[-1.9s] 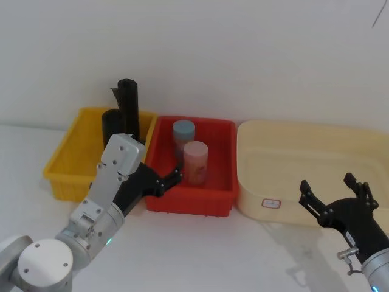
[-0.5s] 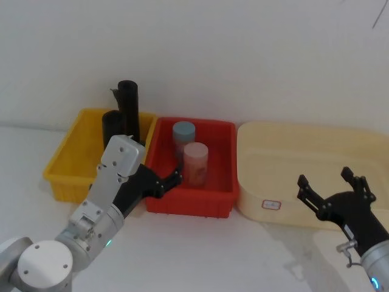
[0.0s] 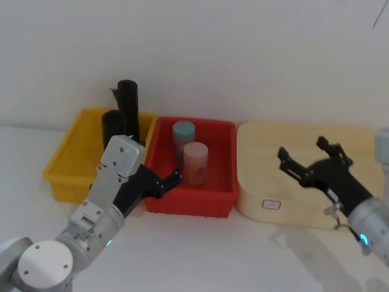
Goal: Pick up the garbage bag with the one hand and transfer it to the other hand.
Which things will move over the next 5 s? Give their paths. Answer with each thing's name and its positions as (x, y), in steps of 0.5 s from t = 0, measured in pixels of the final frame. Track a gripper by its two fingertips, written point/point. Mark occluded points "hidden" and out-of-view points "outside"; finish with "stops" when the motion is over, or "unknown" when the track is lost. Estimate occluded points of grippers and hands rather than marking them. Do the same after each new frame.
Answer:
robot's left gripper: (146, 144)/(182, 166) (147, 134)/(183, 157) (143, 81)/(181, 104) (105, 47)/(147, 67) (79, 57)/(120, 77) (76, 78)/(114, 100) (73, 98)/(109, 120) (84, 111)/(117, 134) (87, 117)/(119, 138) (97, 122)/(126, 142) (104, 129)/(132, 147)
robot's right gripper: (281, 147)/(319, 136) (240, 115)/(273, 104) (211, 95)/(242, 86) (202, 88)/(232, 79) (199, 85)/(228, 76) (195, 87)/(224, 78) (191, 90)/(221, 81) (191, 92)/(220, 83) (189, 91)/(219, 83) (188, 92)/(218, 83) (186, 88)/(215, 79)

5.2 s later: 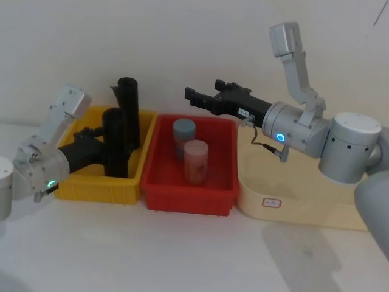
robot's left gripper: (104, 132)/(133, 150) (105, 136)/(134, 153) (111, 140)/(130, 151) (114, 142)/(127, 150) stops
robot's right gripper: (186, 89)/(215, 80) (186, 90)/(214, 81) (187, 94)/(215, 86) (186, 109)/(212, 101) (183, 127)/(208, 119) (180, 136)/(204, 128) (179, 143)/(204, 132) (181, 148)/(205, 134) (182, 150)/(206, 136) (181, 151)/(205, 137) (181, 153)/(205, 138)

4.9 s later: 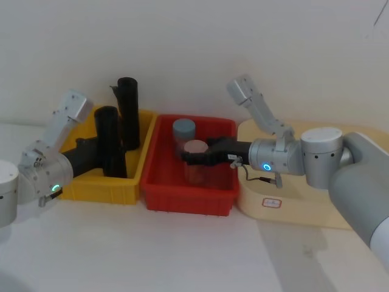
black garbage bag roll: (111, 142) (111, 142) (111, 142) (111, 142) (111, 142) (111, 142) (111, 142) (111, 142) (112, 133) (120, 95) (139, 71)
pink-lidded jar: (196, 162) (196, 162) (197, 161) (198, 156) (225, 131) (252, 107) (292, 121) (308, 180) (291, 178) stops
robot's left gripper: (114, 143)/(126, 149) (114, 143)/(126, 149) (114, 143)/(126, 149) (114, 143)/(126, 149) (114, 143)/(126, 149) (114, 143)/(126, 149) (114, 143)/(126, 149) (114, 143)/(126, 149) (116, 134)/(128, 141) (125, 89)/(137, 96) (143, 62)/(155, 71)
robot's right gripper: (181, 153)/(205, 138) (183, 152)/(204, 139) (185, 151)/(201, 140) (187, 145)/(203, 135) (199, 117)/(217, 106) (235, 93)/(257, 82) (284, 100)/(310, 91) (313, 121)/(351, 111) (323, 127)/(364, 118) (326, 129)/(367, 120) (327, 129)/(368, 120)

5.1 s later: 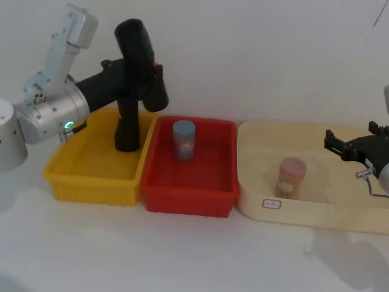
black garbage bag roll: (142, 66) (183, 79) (234, 94) (269, 100) (284, 105) (288, 107) stops
robot's left gripper: (150, 62)/(162, 70) (190, 77)/(201, 85) (238, 92)/(248, 100) (278, 99)/(286, 110) (292, 105)/(298, 116) (295, 107)/(302, 119) stops
robot's right gripper: (327, 129)/(368, 120) (327, 130)/(368, 121) (327, 128)/(368, 119) (322, 110)/(363, 99) (316, 88)/(354, 78) (305, 85)/(338, 75) (290, 80)/(322, 71) (279, 78)/(309, 68) (272, 77)/(303, 66) (273, 74)/(297, 66) (276, 73)/(293, 67)

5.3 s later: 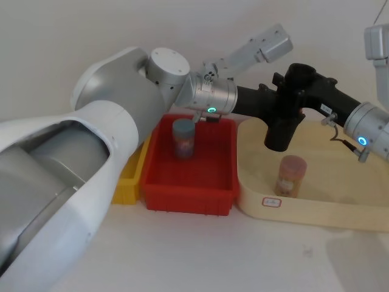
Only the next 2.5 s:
black garbage bag roll: (289, 108) (290, 108) (296, 106) (317, 102) (339, 144) (356, 173)
robot's left gripper: (297, 109)/(303, 120) (296, 107)/(304, 122) (293, 101)/(307, 128) stops
robot's right gripper: (276, 73)/(293, 67) (276, 73)/(293, 67) (281, 72)/(298, 66) (302, 67)/(321, 62) (317, 68)/(349, 60) (321, 69)/(360, 60)

